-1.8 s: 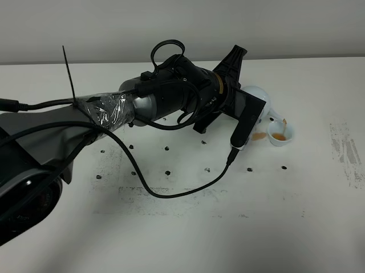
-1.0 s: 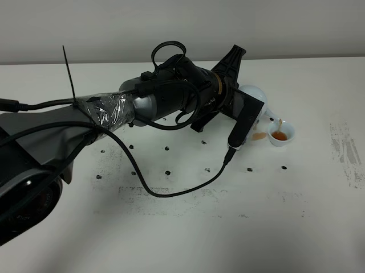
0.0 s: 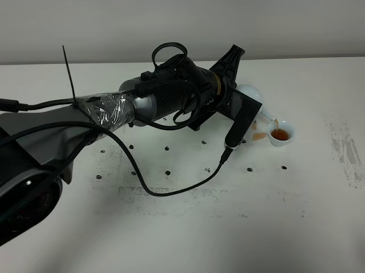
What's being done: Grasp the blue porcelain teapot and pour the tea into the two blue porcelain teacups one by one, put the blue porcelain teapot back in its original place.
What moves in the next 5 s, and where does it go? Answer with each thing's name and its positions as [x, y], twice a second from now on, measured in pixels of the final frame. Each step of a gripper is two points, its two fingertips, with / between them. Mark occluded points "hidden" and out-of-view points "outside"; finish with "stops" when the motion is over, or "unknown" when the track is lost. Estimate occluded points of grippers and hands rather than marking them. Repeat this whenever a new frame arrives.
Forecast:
blue porcelain teapot: [247, 102] [247, 101] [247, 101] [249, 102] [251, 102] [251, 102] [250, 103] [254, 112] [259, 126] [262, 152] [264, 151]
black robot gripper: [232, 92]/[227, 97] [231, 91]/[227, 97] [231, 91]/[227, 97] [233, 92]/[229, 98] [235, 93]/[230, 98] [235, 93]/[231, 99] [233, 95]/[229, 101] [235, 106]/[234, 113] [238, 122]/[239, 128] [240, 147]/[241, 154] [242, 146]/[244, 153]

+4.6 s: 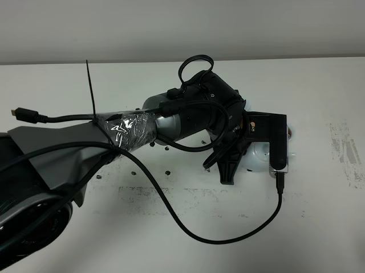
blue porcelain teapot: [261, 154] [263, 149] [226, 116] [209, 97] [205, 87] [201, 80] [202, 80] [203, 81] [204, 81] stops
black robot gripper: [240, 148]/[241, 155] [241, 144]/[243, 151] [205, 112]/[207, 119] [188, 93]/[189, 100] [184, 83]/[184, 90] [182, 76]/[180, 82] [183, 75]/[181, 82] [184, 75]/[182, 81] [186, 74]/[183, 80] [188, 72]/[184, 79] [190, 71]/[186, 77]

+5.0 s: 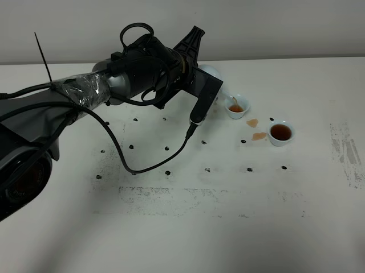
blue porcelain teapot: [206, 81] [206, 80] [206, 78] [205, 77] [205, 77] [205, 77] [206, 78] [206, 78] [200, 76] [194, 73] [188, 76]
black robot gripper: [190, 71]/[186, 77] [190, 69]/[186, 75] [190, 68]/[185, 73] [190, 67]/[185, 73] [190, 67]/[185, 72] [190, 67]/[185, 72] [190, 68]/[186, 74] [188, 72]/[186, 78] [181, 75]/[182, 81] [174, 78]/[178, 84] [169, 83]/[173, 88]

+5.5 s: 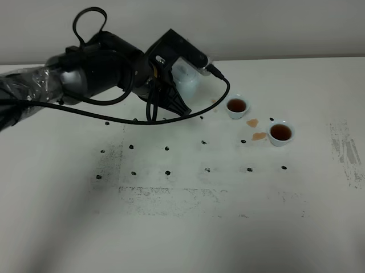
blue porcelain teapot: [181, 80] [139, 67] [116, 90] [125, 95] [132, 101] [134, 108] stops
black robot gripper: [163, 88]/[168, 93] [122, 79]/[129, 82] [105, 103]/[111, 105] [113, 109]/[119, 111] [120, 114]/[126, 116] [122, 121]/[128, 123] [122, 122]/[128, 124] [120, 122]/[131, 125] [111, 123]/[135, 130] [104, 120]/[131, 129] [16, 125]/[41, 134]

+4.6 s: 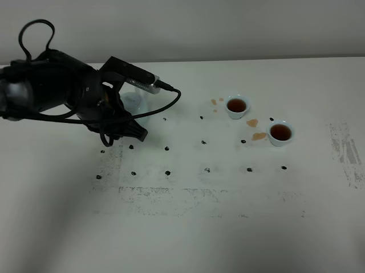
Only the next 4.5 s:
black robot gripper: [103, 120]/[131, 129] [4, 125]/[29, 135] outside outside outside outside outside outside outside outside

